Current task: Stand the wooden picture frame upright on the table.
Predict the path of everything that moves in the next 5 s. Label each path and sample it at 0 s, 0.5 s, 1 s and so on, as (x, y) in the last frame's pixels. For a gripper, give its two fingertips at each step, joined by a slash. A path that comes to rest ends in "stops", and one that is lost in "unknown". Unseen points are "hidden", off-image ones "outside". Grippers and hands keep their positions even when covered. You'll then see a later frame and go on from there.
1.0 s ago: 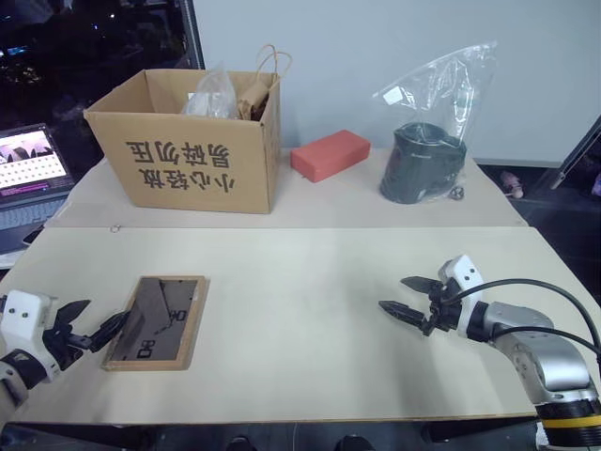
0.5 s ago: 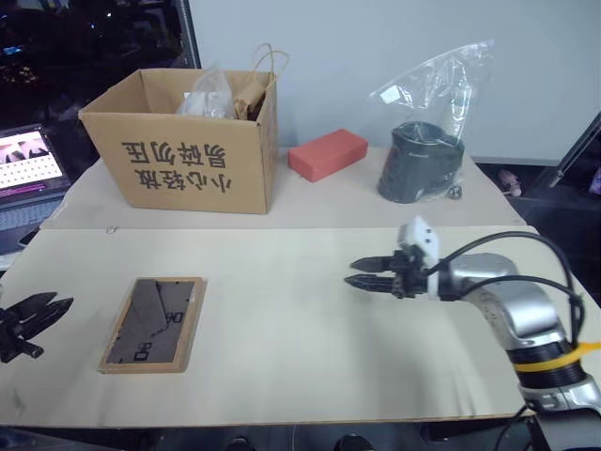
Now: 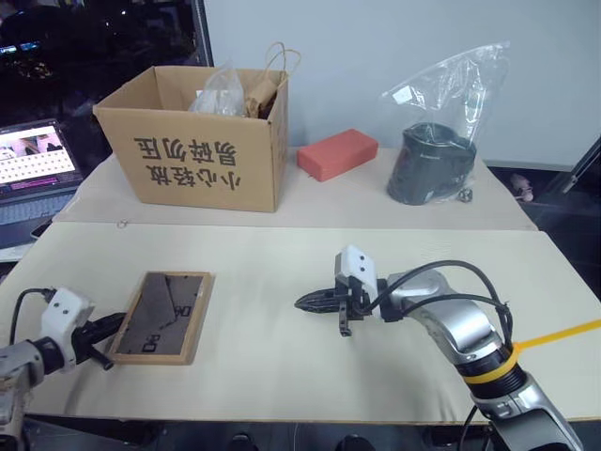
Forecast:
wooden picture frame: (163, 318) (213, 308) (289, 309) (310, 313) (311, 314) (311, 314) (311, 314) (306, 313) (300, 311) (300, 305) (301, 296)
left gripper: (126, 314)/(129, 317) (180, 306)/(181, 310) (252, 313)/(253, 317) (250, 308)/(251, 310) (275, 310)/(277, 313) (252, 310)/(254, 312) (257, 322)/(260, 325) (299, 320)/(304, 318) (290, 326)/(296, 324) (289, 323)/(294, 320) (289, 315)/(295, 313)
right gripper: (295, 303)/(295, 305) (267, 296)/(267, 300) (317, 293)/(317, 297) (358, 303)/(358, 306) (349, 326)/(349, 329) (345, 331)/(345, 335) (371, 322)/(371, 325) (337, 332)/(337, 335) (338, 331)/(338, 334) (327, 309)/(326, 321) (309, 275)/(306, 302)

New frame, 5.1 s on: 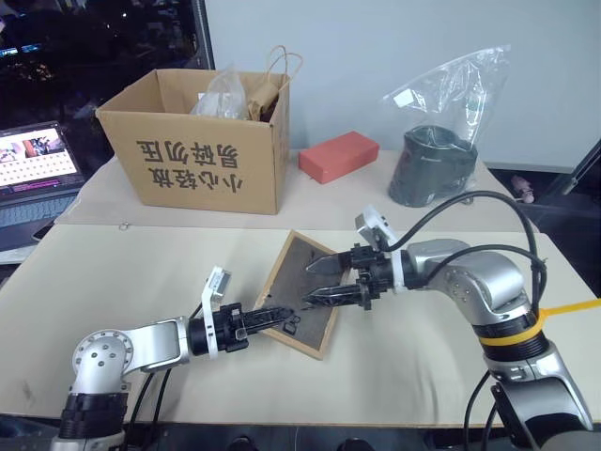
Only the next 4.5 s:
wooden picture frame: (301, 294) (301, 289) (294, 280) (292, 274) (298, 272) (305, 245) (317, 213) (320, 234) (318, 241) (319, 242)
left gripper: (289, 314)/(295, 311) (289, 310)/(294, 308) (282, 300)/(288, 298) (280, 295)/(285, 292) (285, 293)/(290, 290) (260, 290)/(269, 289) (223, 282)/(236, 295) (216, 273)/(235, 292) stops
right gripper: (305, 269)/(302, 299) (302, 267)/(289, 303) (309, 261)/(306, 307) (316, 249)/(323, 289) (317, 238)/(324, 263) (327, 231)/(327, 250) (329, 232)/(321, 244) (322, 261)/(316, 266) (341, 273)/(332, 280) (373, 280)/(361, 290)

